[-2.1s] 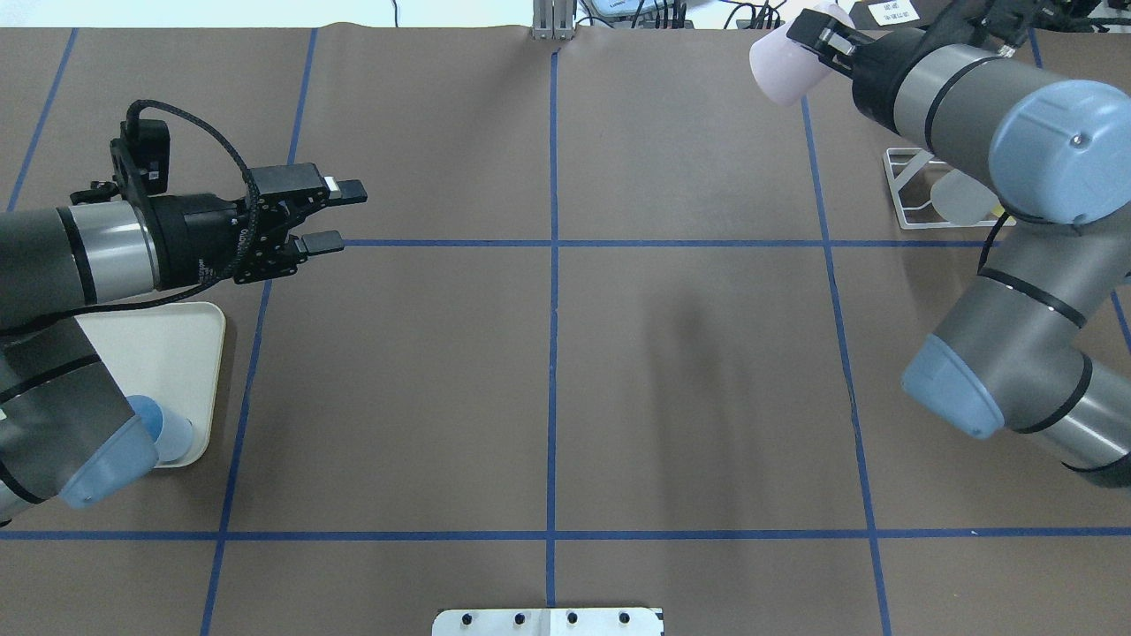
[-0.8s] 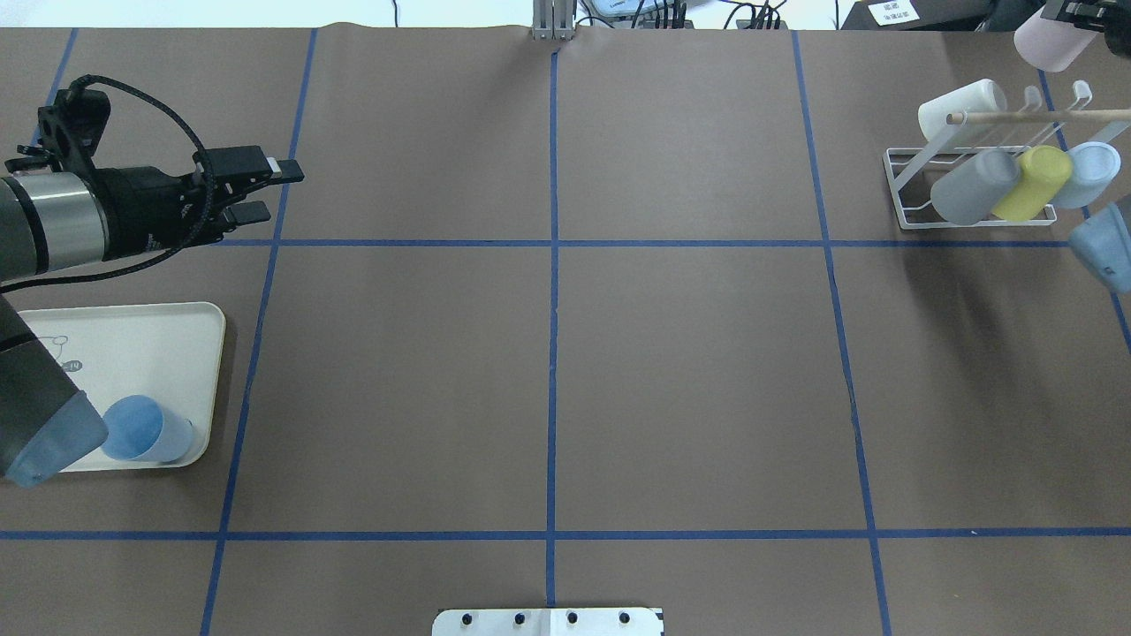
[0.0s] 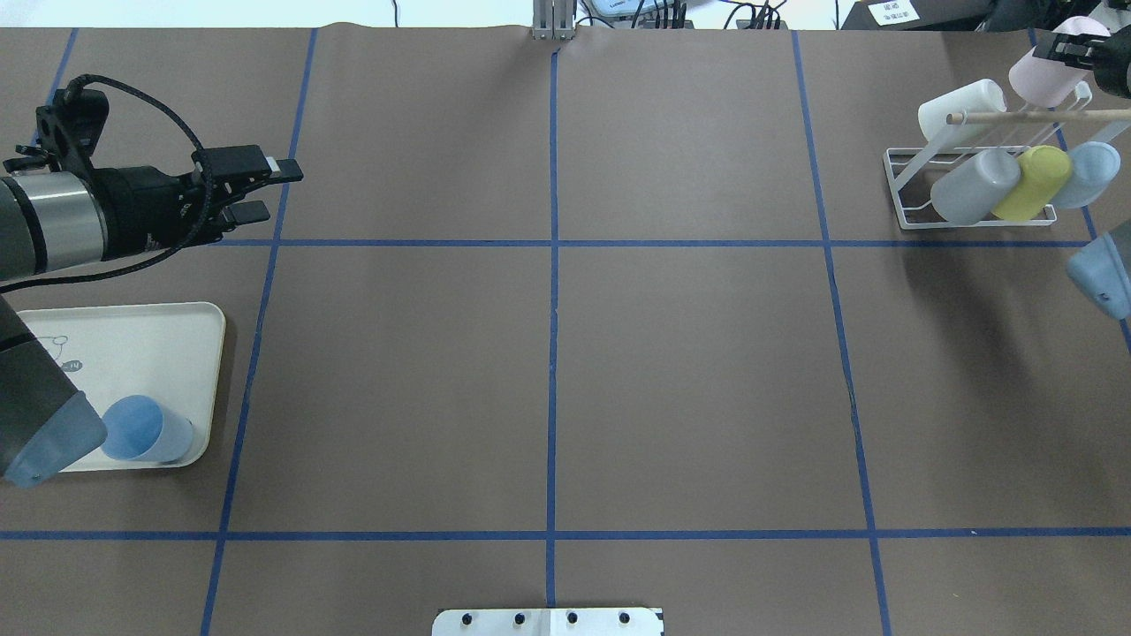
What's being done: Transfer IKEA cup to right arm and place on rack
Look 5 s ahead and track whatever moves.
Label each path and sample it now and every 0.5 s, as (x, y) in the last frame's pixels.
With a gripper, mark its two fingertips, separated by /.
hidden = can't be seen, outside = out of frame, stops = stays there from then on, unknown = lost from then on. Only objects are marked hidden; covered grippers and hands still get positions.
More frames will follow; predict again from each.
pink cup: (1055, 65) (1052, 72) (1055, 76) (1057, 80) (1057, 84) (1032, 106) (1023, 113) stops
robot's left gripper: (268, 208)/(298, 172) (268, 207)/(298, 171) (269, 209)/(299, 172) (270, 210)/(300, 173) (270, 210)/(300, 173) (264, 204)/(294, 168) (168, 220)/(212, 200) (52, 310)/(110, 302) (53, 389)/(110, 383) (86, 436)/(137, 433) (121, 436)/(123, 436)
robot's right gripper: (1049, 46)/(1100, 54) (1039, 55)/(1091, 62) (1042, 59)/(1094, 65) (1050, 67)/(1101, 74) (1050, 72)/(1103, 79) (1041, 67)/(1105, 76) (1015, 57)/(1081, 67) (962, 65)/(1024, 85) (949, 106)/(1007, 129) (946, 120)/(1003, 145) (947, 121)/(1003, 146)

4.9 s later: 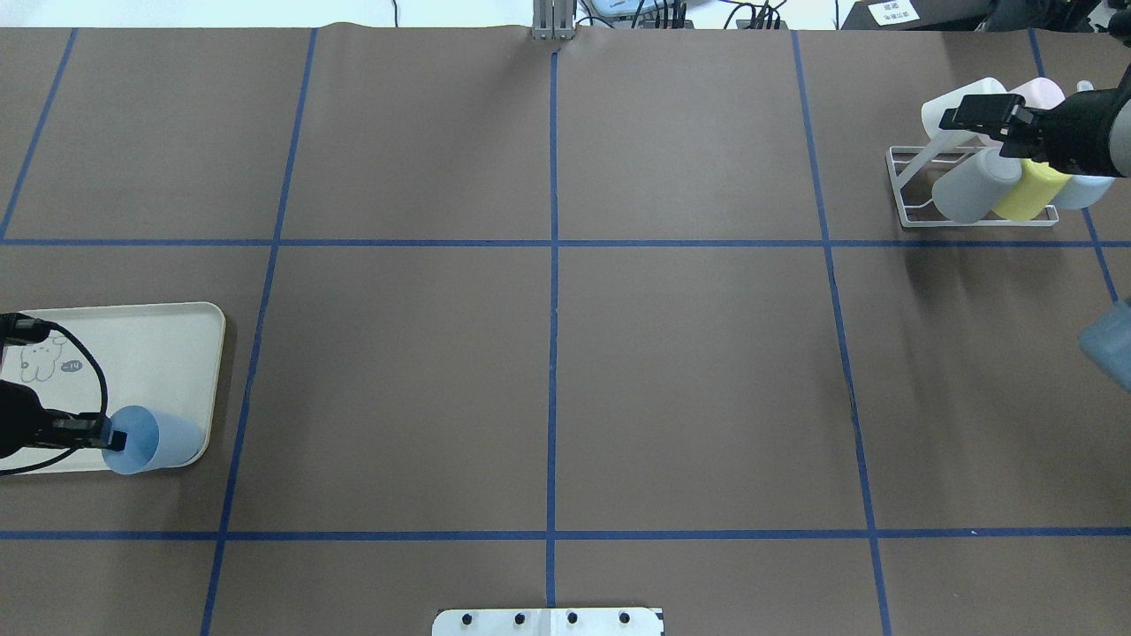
light blue cup: (154, 440) (163, 390) (234, 333) (347, 270) (459, 207) (533, 196) (541, 196) (539, 206) (551, 223) (563, 240) (569, 246)
robot's left gripper: (116, 440)/(128, 439) (124, 387)/(125, 387) (250, 300)/(251, 299) (392, 244)/(393, 243) (448, 228)/(448, 226) (508, 232)/(509, 230) (520, 231)/(520, 229) (521, 240)/(521, 238) (535, 259)/(535, 257) (543, 278)/(543, 275) (546, 281)/(546, 279)
robot's right gripper: (946, 121)/(1003, 146) (942, 116)/(996, 145) (888, 127)/(926, 174) (780, 175)/(807, 234) (691, 197)/(708, 266) (630, 180)/(639, 259) (606, 175)/(613, 257) (602, 169)/(602, 257) stops

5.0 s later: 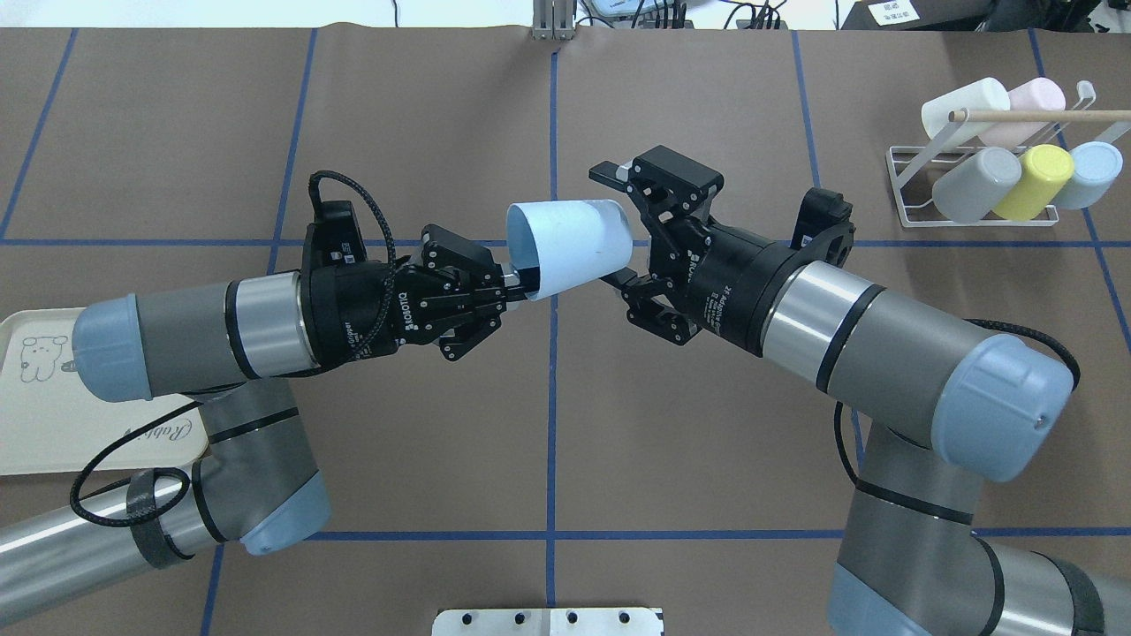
light blue cup: (569, 246) (572, 244) (613, 216) (658, 185) (791, 119) (966, 46) (1081, 28) (1118, 38) (1111, 52) (1101, 65) (1102, 75)
robot's left gripper: (546, 281)/(546, 279) (552, 282)/(552, 278) (549, 299)/(548, 260) (514, 295)/(511, 224) (475, 283)/(480, 228) (466, 280)/(473, 229) (463, 284)/(472, 233) stops
robot's right gripper: (599, 174)/(600, 261) (593, 184)/(593, 255) (591, 186)/(592, 247) (636, 148)/(641, 203) (793, 72)/(820, 107) outside outside outside outside (1115, 8)/outside (1117, 19)/outside

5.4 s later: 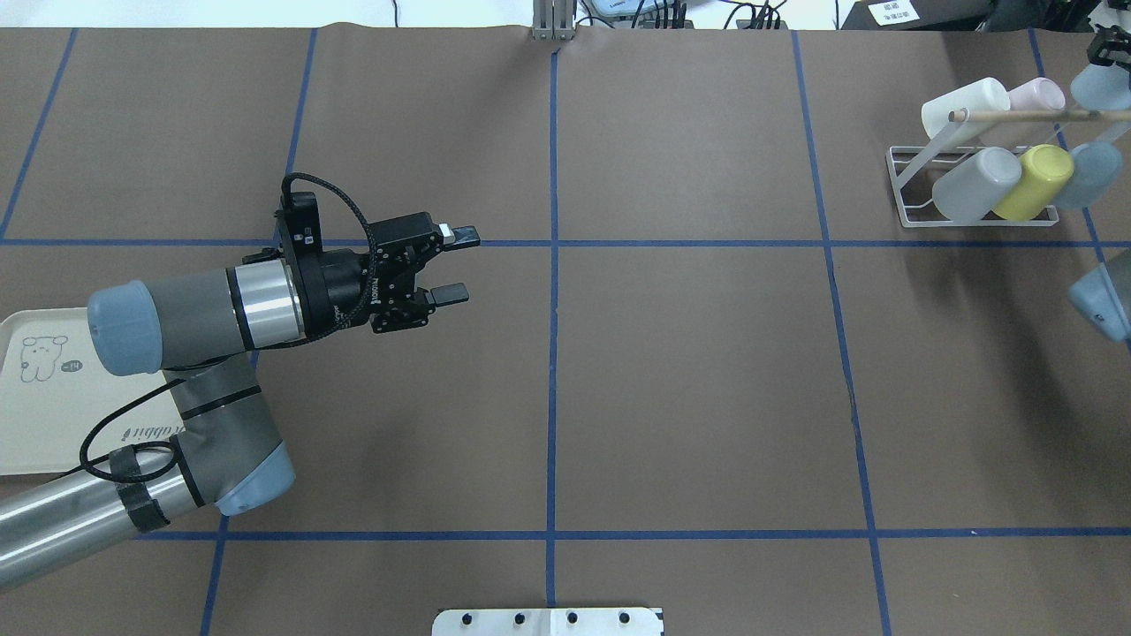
light blue cup: (1103, 85) (1095, 91) (1073, 111) stops
robot's left gripper: (466, 288)/(476, 238) (467, 288)/(477, 238) (463, 285)/(473, 235) (417, 245)/(428, 203) (302, 196)/(333, 179) (81, 156)/(131, 165) outside outside outside outside outside
robot's right gripper: (1115, 34)/outside (1104, 41)/outside (1079, 36)/outside (1058, 24)/(1129, 41) (1060, 34)/outside outside outside outside outside outside outside

